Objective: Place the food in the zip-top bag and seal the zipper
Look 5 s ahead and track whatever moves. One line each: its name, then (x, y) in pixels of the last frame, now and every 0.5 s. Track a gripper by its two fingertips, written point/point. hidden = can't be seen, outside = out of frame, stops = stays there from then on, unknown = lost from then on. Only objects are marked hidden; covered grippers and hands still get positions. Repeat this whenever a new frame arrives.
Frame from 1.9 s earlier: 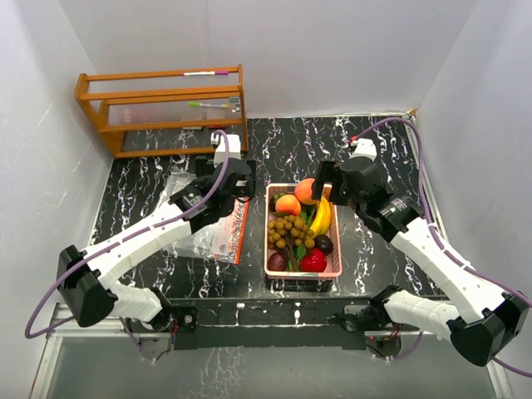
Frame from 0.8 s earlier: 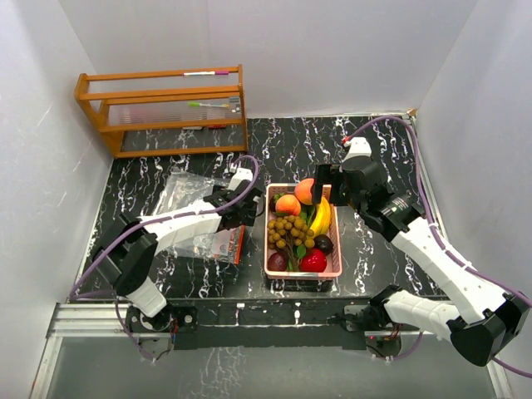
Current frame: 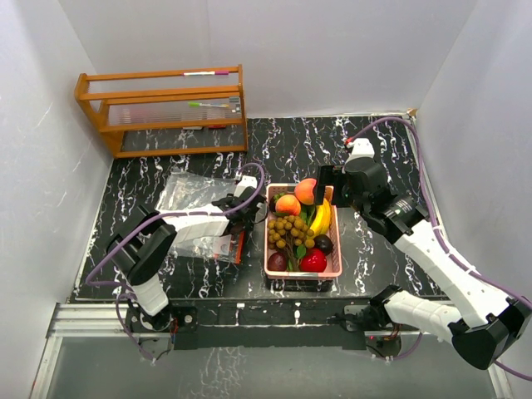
clear zip-top bag with orange zipper: (205, 217) (199, 216) (193, 214) (194, 213) (207, 210) (218, 217) (220, 218) (220, 218) (220, 218) (217, 211) (237, 193)
stack of clear zip-top bags: (198, 216) (194, 215) (189, 213) stops
robot's left gripper: (232, 219)/(244, 221) (235, 221)/(235, 221) (226, 214)/(227, 214) (229, 202)/(230, 202) (241, 182)/(242, 182) (242, 185)/(246, 186) (236, 230)/(255, 235) (242, 240)/(258, 245) (239, 243)/(252, 247) (239, 244)/(240, 244) (240, 207)/(242, 207)
robot's right gripper: (314, 189)/(346, 189) (314, 189)/(346, 189) (317, 188)/(349, 188) (315, 190)/(347, 190) (297, 193)/(325, 189) (279, 194)/(306, 190) (285, 192)/(313, 189) (288, 192)/(316, 190) (290, 193)/(319, 191) (290, 193)/(318, 191) (262, 198)/(289, 193)

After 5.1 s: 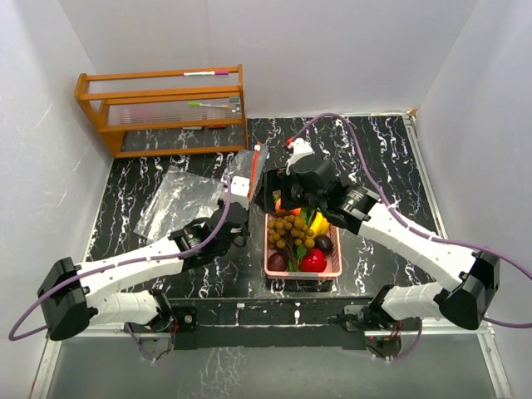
clear zip-top bag with orange zipper: (242, 188) (252, 188) (254, 188) (257, 190) (257, 193) (260, 197) stops
robot's left gripper: (245, 210)/(246, 211) (257, 215)/(258, 215) (258, 215)/(259, 216) (257, 217)/(258, 217) (264, 220)/(265, 220) (275, 229)/(276, 230) stops
robot's right gripper: (256, 198)/(283, 192) (262, 189)/(285, 187) (265, 186)/(286, 185) (272, 183)/(293, 183) (279, 197)/(301, 197) (283, 193)/(305, 194) (305, 188)/(327, 191) (301, 190)/(322, 192) (304, 193)/(324, 196) (302, 192)/(323, 195) (300, 187)/(318, 189)

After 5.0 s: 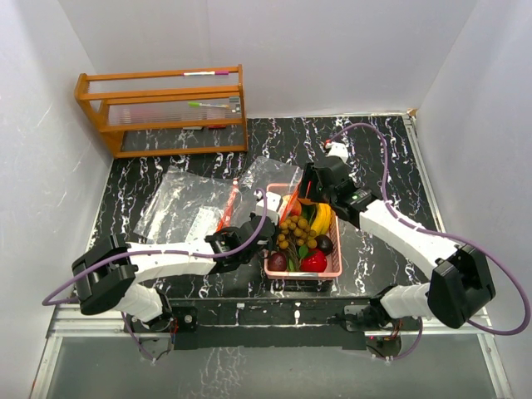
clear zip-top bag with orange zipper: (263, 199) (264, 200) (264, 201) (264, 203) (264, 204) (261, 205) (260, 205) (261, 205) (264, 202) (265, 203) (265, 212)
robot's left gripper: (279, 229)/(280, 229) (284, 226)/(285, 227) (285, 227)/(286, 228) (280, 220)/(290, 224) (280, 222)/(292, 227) (281, 227)/(286, 229) (280, 227)/(285, 230) (280, 227)/(286, 230) (280, 227)/(285, 229) (277, 227)/(285, 231) (266, 221)/(282, 230)
robot's right gripper: (300, 187)/(318, 189) (298, 185)/(310, 186) (301, 184)/(302, 184) (304, 185)/(305, 185) (303, 189)/(310, 190) (301, 193)/(314, 194) (293, 192)/(306, 193) (290, 192)/(301, 193) (297, 193)/(304, 193) (300, 198)/(302, 198) (293, 199)/(295, 199)

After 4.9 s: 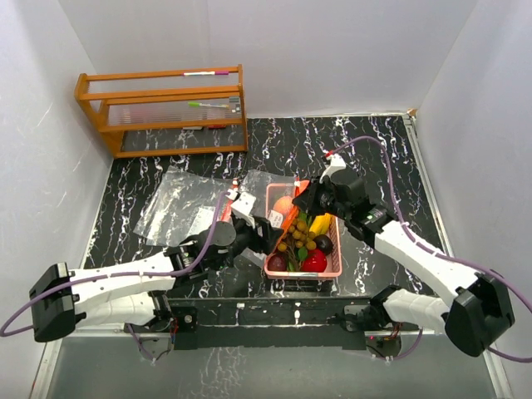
clear zip-top bag with orange zipper: (265, 212) (265, 212) (265, 213) (265, 201) (259, 191) (263, 189) (261, 180) (259, 177) (255, 175) (238, 175) (233, 179)
robot's left gripper: (266, 220)/(283, 229) (271, 228)/(287, 237) (283, 225)/(290, 228) (271, 213)/(272, 213) (257, 203)/(259, 203) (262, 203)/(263, 203) (246, 184)/(248, 184) (238, 179)/(239, 179) (234, 173)/(235, 173) (226, 180)/(227, 180) (222, 189)/(223, 189)
robot's right gripper: (294, 200)/(295, 200) (295, 201)/(297, 200) (296, 202)/(297, 202) (294, 205)/(297, 204) (282, 197)/(297, 194) (272, 200)/(275, 199) (285, 199)/(286, 199) (295, 199)/(297, 198) (281, 198)/(296, 192) (279, 195)/(305, 183) (300, 213)/(330, 209)

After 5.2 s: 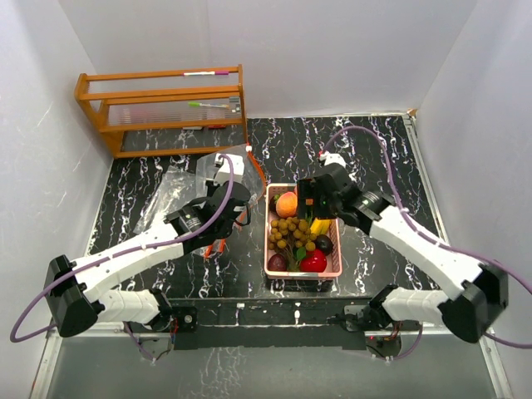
clear zip-top bag with orange zipper: (231, 180) (233, 180) (229, 176) (229, 176) (235, 182) (250, 188) (260, 187) (263, 183) (261, 190) (258, 193) (255, 193)
orange peach: (308, 191) (308, 191) (308, 191) (307, 189) (303, 178) (291, 173) (283, 183) (284, 186) (279, 177) hidden hidden
robot's left gripper: (222, 190)/(223, 190) (224, 188)/(225, 189) (224, 189)/(226, 189) (224, 189)/(225, 190) (230, 191)/(232, 192) (250, 194)/(251, 195) (263, 185)/(264, 185) (268, 178)/(269, 178) (265, 184)/(266, 184) (259, 188)/(260, 188) (254, 186)/(255, 186)
robot's right gripper: (299, 210)/(329, 208) (298, 184)/(326, 191) (297, 188)/(324, 195) (296, 190)/(318, 195) (297, 168)/(319, 173) (277, 171)/(296, 173) (273, 183)/(291, 185) (274, 184)/(294, 187) (265, 173)/(289, 175) (262, 179)/(289, 179) (266, 183)/(293, 181)

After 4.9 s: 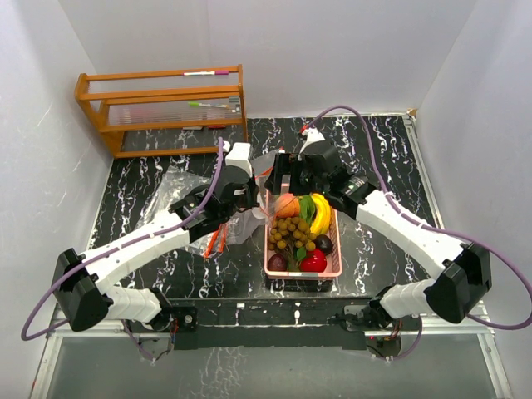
clear zip-top bag with orange zipper: (255, 195) (250, 186) (232, 178) (224, 179) (225, 182) (229, 192) (236, 195) (236, 200) (237, 201) (244, 195) (244, 193)
orange peach: hidden (234, 195) (221, 188) (212, 189) (219, 192) (220, 201) (224, 202) (223, 199) (223, 198) stops
orange-red peach: (288, 205) (288, 205) (288, 205) (288, 206) (290, 202) (286, 173) (262, 172) (260, 178) (250, 193) (249, 199) (245, 199)
robot's left gripper: (256, 187)/(257, 187) (235, 178)/(236, 178) (225, 174)/(226, 174) (215, 176)/(216, 176) (216, 179)/(218, 179) (226, 187)/(227, 187) (241, 188)/(241, 188) (238, 182)/(239, 182) (238, 181)/(239, 181) (237, 182)/(238, 182) (233, 182)/(234, 182)
robot's right gripper: (266, 184)/(293, 183) (275, 173)/(303, 169) (274, 194)/(303, 191) (276, 212)/(303, 208) (282, 208)/(301, 206) (276, 175)/(297, 172) (250, 181)/(268, 176) (249, 187)/(269, 183) (247, 186)/(275, 180) (286, 180)/(318, 175) (305, 239)/(333, 237)

